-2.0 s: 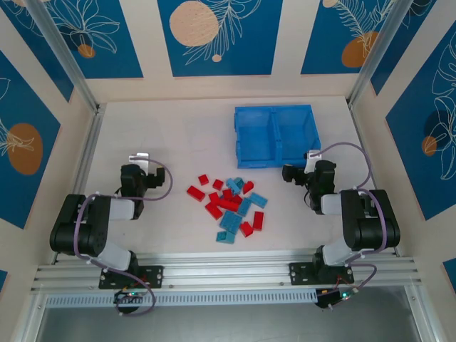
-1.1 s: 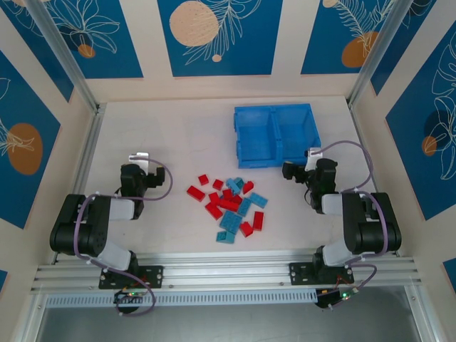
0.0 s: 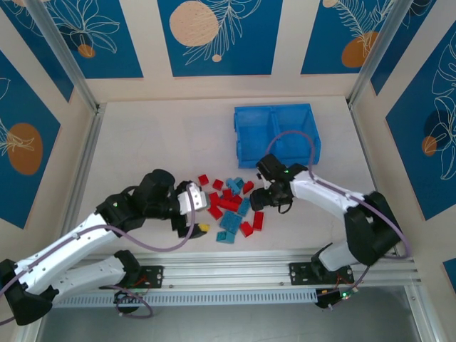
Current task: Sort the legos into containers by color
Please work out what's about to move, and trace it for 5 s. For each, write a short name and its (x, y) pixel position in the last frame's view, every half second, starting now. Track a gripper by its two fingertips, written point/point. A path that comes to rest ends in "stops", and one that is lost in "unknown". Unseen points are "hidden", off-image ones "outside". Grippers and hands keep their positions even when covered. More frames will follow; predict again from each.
blue rectangular lego brick: hidden (258, 200) (260, 199) hidden hidden (284, 148) stops
robot's left gripper: (202, 195)/(208, 225) (200, 207)/(202, 238) (201, 206)/(203, 237) (191, 192)/(200, 222) (183, 185)/(196, 214) (184, 185)/(197, 213) (186, 170)/(206, 185) (245, 205)/(265, 210) (251, 216)/(265, 219) (256, 216)/(263, 218) (271, 151)/(279, 152)
robot's right gripper: (258, 205)/(277, 200) (257, 207)/(270, 199) (257, 201)/(263, 197) (286, 145)/(294, 145) (290, 140)/(297, 141) (291, 136)/(301, 138) (283, 162)/(297, 168) (296, 189)/(315, 204) (299, 196)/(319, 211) (299, 197)/(320, 213) (308, 190)/(328, 208)

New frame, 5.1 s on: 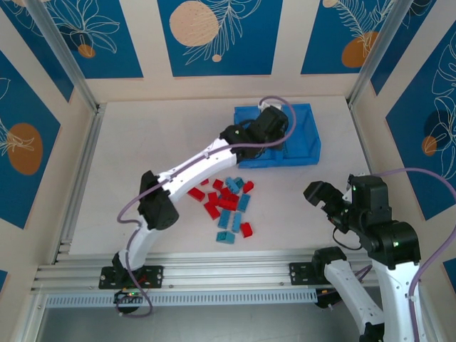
blue rectangular lego brick: (243, 202) (243, 202) (243, 202) (243, 202) (243, 203) (249, 198) (270, 171) (291, 145) (292, 146) stops
robot's left gripper: (270, 133)/(278, 135) (255, 139)/(264, 140) (255, 127)/(267, 128) (208, 135)/(220, 147) (202, 170)/(213, 201) (204, 171)/(214, 202) (207, 172)/(216, 203) (206, 166)/(218, 196) (194, 166)/(212, 190) (196, 170)/(213, 193) (225, 167)/(245, 182)
robot's right gripper: (309, 190)/(329, 208) (309, 191)/(329, 209) (299, 184)/(319, 200) (255, 193)/(275, 203) (240, 196)/(254, 202) (243, 199)/(253, 204) (254, 194)/(261, 197) (292, 138)/(300, 139) (291, 139)/(299, 140) (292, 131)/(304, 133) (291, 153)/(306, 160)

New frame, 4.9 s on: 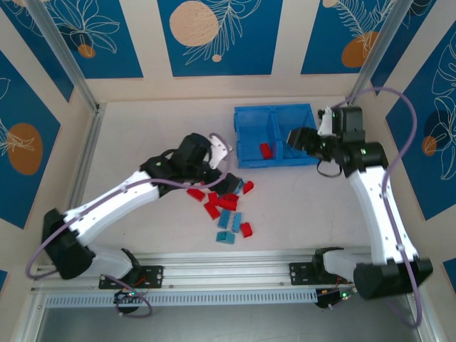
red rounded lego brick: (248, 187) (247, 191) (245, 194) (243, 197) hidden hidden hidden hidden (259, 148) (252, 155) (247, 156)
robot's left gripper: (216, 164)/(236, 181) (239, 179)/(253, 187) (245, 184)/(255, 191) (247, 188)/(255, 195) (240, 189)/(253, 200) (240, 194)/(250, 204) (239, 197)/(247, 205) (255, 152)/(265, 160) (260, 133)/(269, 140) (256, 130)/(269, 139) (212, 141)/(226, 161)
robot's right gripper: (291, 138)/(306, 144) (291, 183)/(305, 193) (289, 186)/(303, 197) (288, 188)/(302, 200) (287, 189)/(302, 200) (287, 190)/(301, 201) (286, 190)/(300, 202) (287, 190)/(301, 202) (289, 188)/(303, 200) (289, 188)/(303, 199) (256, 186)/(274, 189)

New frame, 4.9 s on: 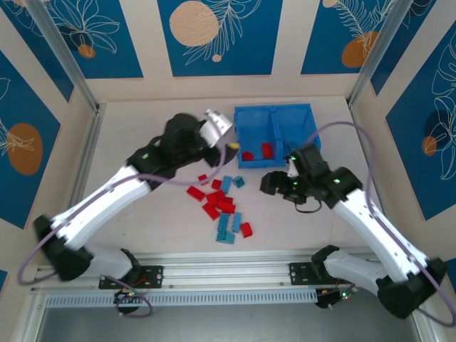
small blue square lego brick: (239, 182) hidden hidden hidden hidden hidden hidden (283, 128) stops
robot's left gripper: (222, 130)/(237, 145) (191, 184)/(198, 215) (194, 190)/(198, 222) (199, 188)/(204, 220) (199, 178)/(210, 207) (187, 169)/(209, 187) (184, 178)/(209, 180) (191, 178)/(207, 173) (197, 183)/(207, 180) (200, 174)/(207, 173) (252, 126)/(259, 128)
robot's right gripper: (264, 187)/(282, 192) (235, 186)/(252, 180) (234, 181)/(242, 178) (243, 171)/(250, 169) (298, 126)/(305, 128) (287, 126)/(299, 130) (277, 133)/(292, 138) (273, 169)/(289, 175) (273, 171)/(290, 177) (269, 171)/(284, 177) (275, 168)/(290, 176)

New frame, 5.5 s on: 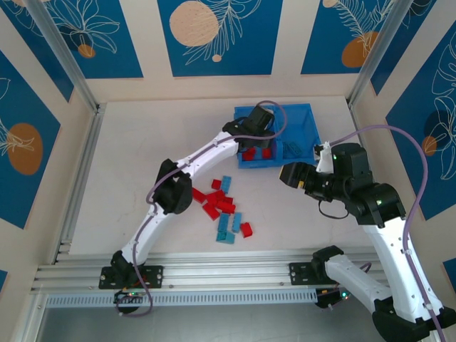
small red square lego brick: (251, 150) (249, 147) (246, 144) stops
red rectangular lego brick: (226, 207) hidden hidden hidden hidden hidden hidden hidden (256, 146) stops
robot's left gripper: (256, 134)/(268, 138) (238, 119)/(251, 125) (191, 169)/(202, 196) (192, 188)/(196, 221) (194, 185)/(200, 217) (190, 178)/(202, 208) (186, 170)/(206, 192) (207, 161)/(227, 171) (221, 174)/(235, 181) (222, 180)/(231, 185) (221, 178)/(227, 181)
robot's right gripper: (281, 173)/(297, 181) (266, 182)/(283, 185) (227, 213)/(243, 202) (226, 211)/(233, 204) (234, 185)/(239, 182) (259, 144)/(264, 143) (252, 137)/(263, 137) (260, 161)/(277, 163) (268, 180)/(287, 185) stops

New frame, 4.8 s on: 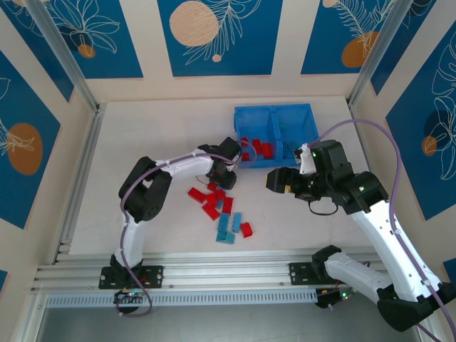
small red square lego brick: (219, 194) (218, 197) (218, 197) (218, 197) (218, 197) (218, 197) (220, 197) (222, 197) (227, 197) (232, 197) (232, 197)
blue rectangular lego brick: (224, 182) hidden hidden (297, 149) stops
robot's left gripper: (222, 182)/(228, 185) (249, 147)/(256, 151) (292, 129)/(298, 132) (293, 118)/(305, 122) (226, 121)/(240, 127) (184, 188)/(200, 187) (199, 202)/(215, 201) (198, 201)/(212, 201) (203, 193)/(216, 195) (207, 192)/(214, 194) (236, 143)/(244, 144)
robot's right gripper: (267, 182)/(286, 187) (279, 175)/(298, 183) (297, 174)/(316, 184) (297, 175)/(316, 186) (280, 175)/(300, 182) (251, 180)/(271, 184) (260, 183)/(281, 188) (261, 183)/(281, 188) (262, 184)/(282, 189) (261, 185)/(281, 190) (267, 179)/(286, 186)

